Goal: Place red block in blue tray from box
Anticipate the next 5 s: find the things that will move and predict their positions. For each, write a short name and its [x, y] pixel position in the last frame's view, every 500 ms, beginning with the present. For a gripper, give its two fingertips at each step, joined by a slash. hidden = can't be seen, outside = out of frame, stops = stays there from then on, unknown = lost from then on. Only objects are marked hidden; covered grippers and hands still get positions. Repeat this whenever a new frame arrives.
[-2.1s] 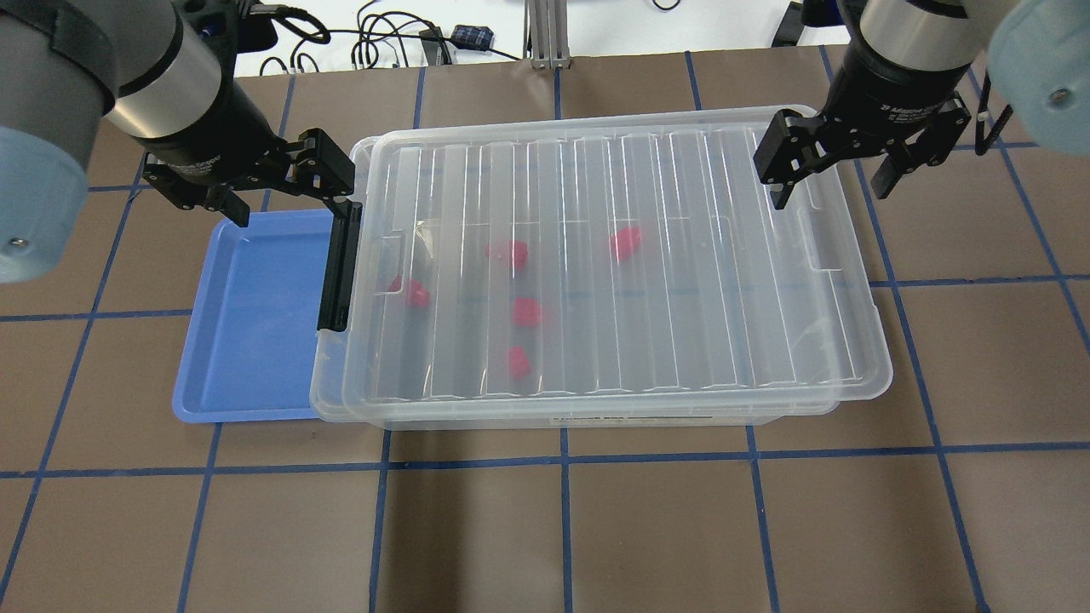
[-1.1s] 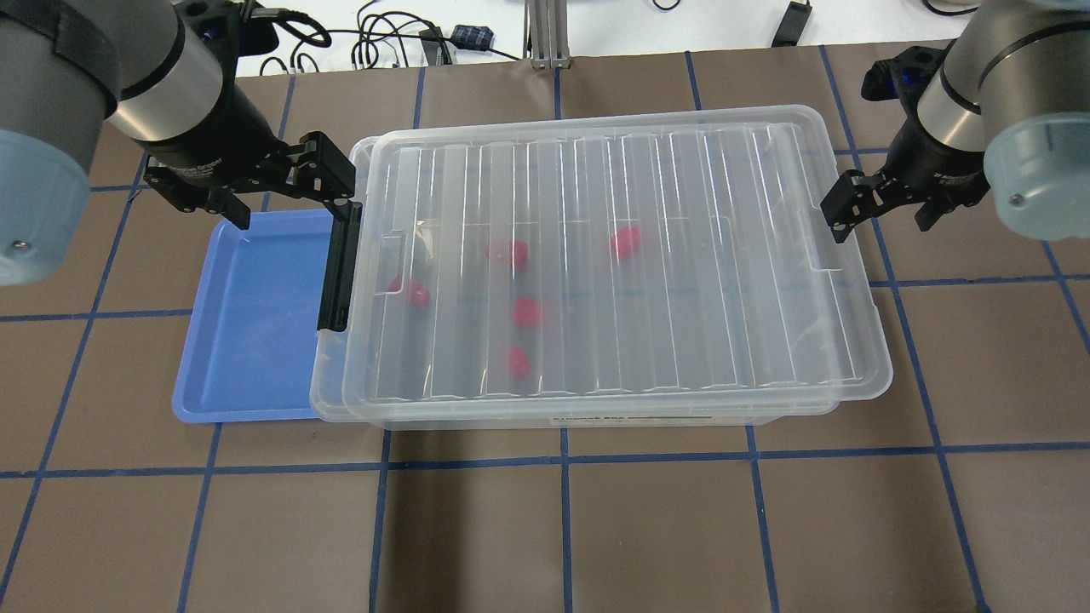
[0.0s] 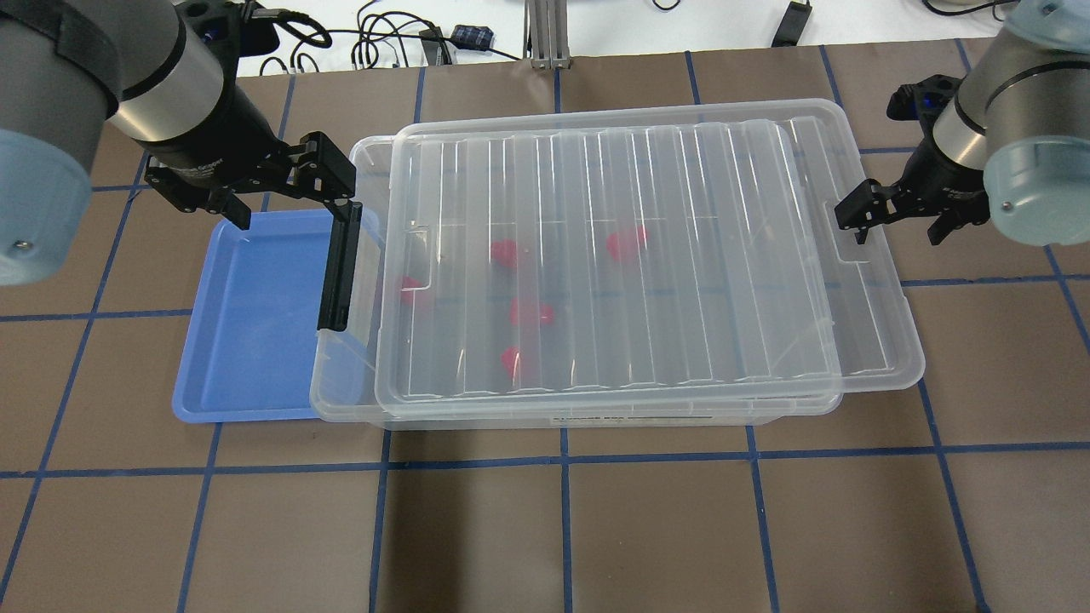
clear plastic lid: [635, 252] [656, 250] [675, 250] [699, 250] [706, 250] [708, 250] [713, 252] [720, 254] [737, 254] [744, 253] [748, 252]
robot's left gripper: [253, 221]/[342, 213] [253, 221]/[342, 213] [259, 223]/[347, 218] [275, 222]/[351, 244] [313, 228]/[348, 284] [355, 219]/[357, 280] [405, 228]/[402, 286] [413, 237]/[410, 294] [413, 248]/[410, 304] [418, 251]/[416, 306] [422, 255]/[420, 308]
robot's right gripper: [858, 240]/[931, 238] [883, 236]/[957, 235] [902, 240]/[978, 236] [931, 242]/[1008, 238] [937, 240]/[1014, 236] [938, 239]/[1016, 235] [944, 242]/[1023, 237] [950, 244]/[1029, 236] [970, 250]/[1050, 240] [979, 250]/[1060, 241] [981, 248]/[1062, 240]

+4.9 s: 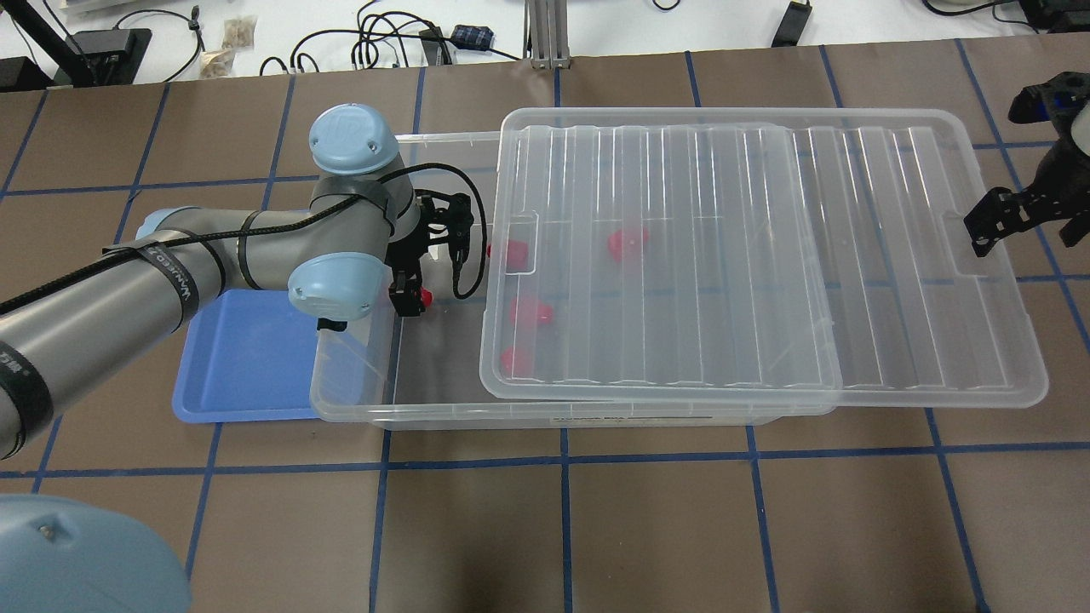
red block: [410, 293] [410, 294] [410, 294] [409, 287] [417, 266] [403, 230] [304, 208] [242, 261] [254, 300] [265, 310] [271, 313]
robot's left gripper: [422, 255]/[419, 309] [423, 262]/[420, 315] [417, 273]/[413, 323] [416, 287]/[414, 302] [423, 265]/[422, 282] [409, 227]/[409, 245] [304, 195]/[308, 212] [248, 255]/[261, 264] [252, 302]/[268, 302] [250, 303]/[276, 299] [205, 261]/[268, 249]
robot's right gripper: [981, 249]/[1062, 240] [980, 247]/[1061, 239] [977, 250]/[1059, 242] [977, 252]/[1058, 244] [975, 254]/[1055, 247] [976, 258]/[1056, 247] [977, 261]/[1054, 247] [980, 257]/[1055, 239] [992, 223]/[1071, 204] [1023, 214]/outside [1045, 248]/outside

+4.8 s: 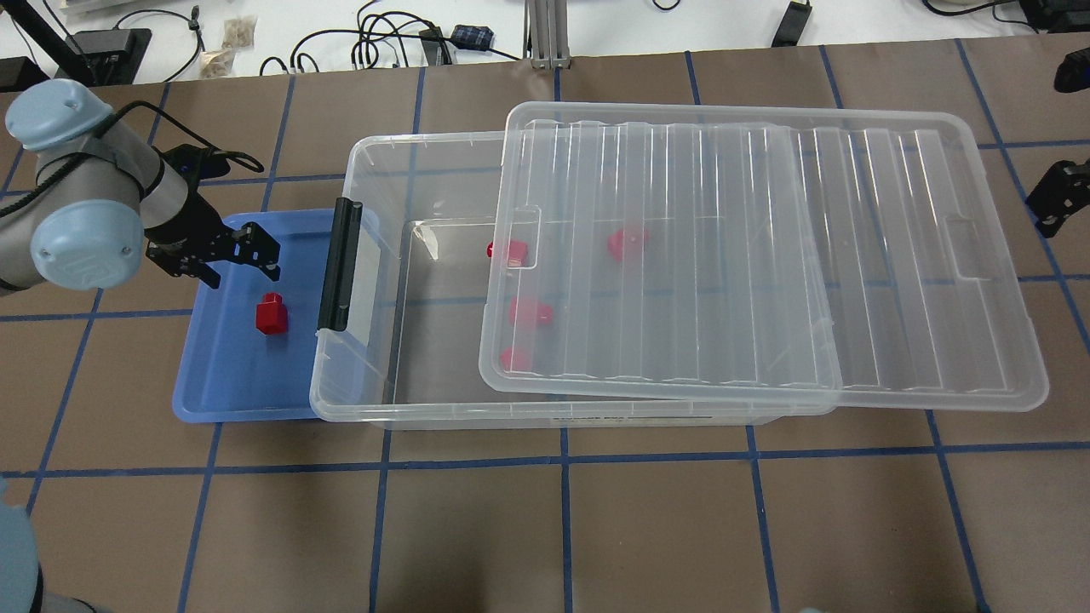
clear plastic lid: [748, 252] [748, 252] [740, 250] [715, 249] [690, 248] [660, 246] [641, 243] [626, 243] [613, 242] [605, 241] [598, 241]
robot's left gripper: [227, 286]/[275, 279] [194, 232]/[267, 218] [239, 208]/[323, 199] [247, 205]/[333, 202] stops
robot's right gripper: [1046, 230]/outside [1031, 261]/outside [1000, 257]/[1078, 245] [969, 250]/[1044, 240] [945, 250]/[1016, 237] [909, 249]/[977, 235] [890, 257]/[955, 242] [877, 259]/[941, 245] [862, 259]/[925, 244] [856, 259]/[918, 244] [844, 262]/[906, 246]

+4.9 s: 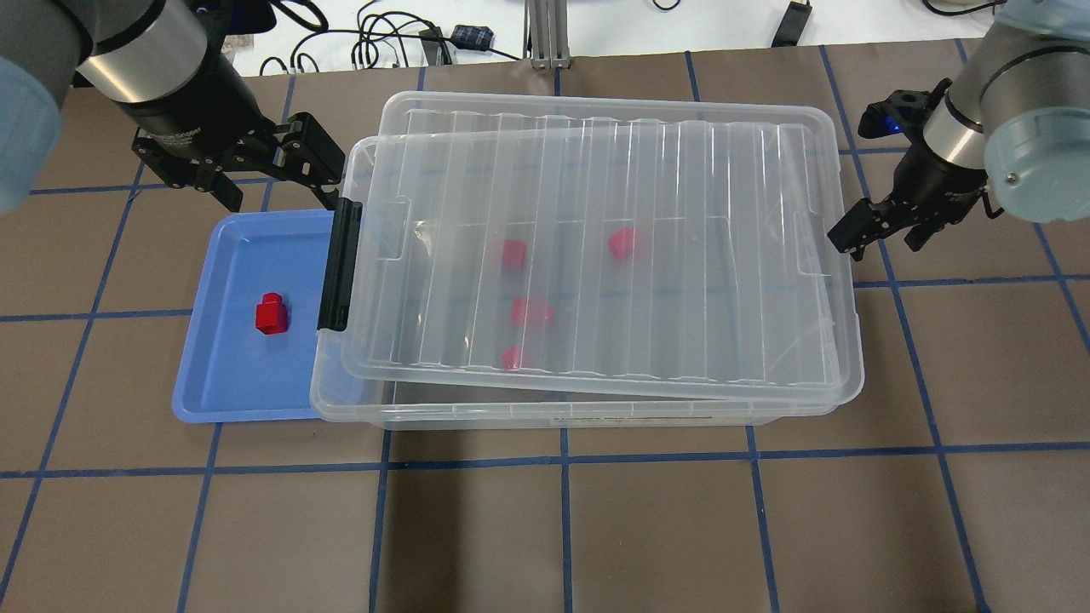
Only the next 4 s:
robot's right gripper: [848, 261]/[909, 246] [840, 262]/[901, 246] [838, 258]/[898, 242] [846, 247]/[905, 229] [856, 227]/[916, 207] [865, 161]/[944, 149] [746, 186]/[836, 173] [743, 200]/[830, 185] [744, 199]/[831, 185]

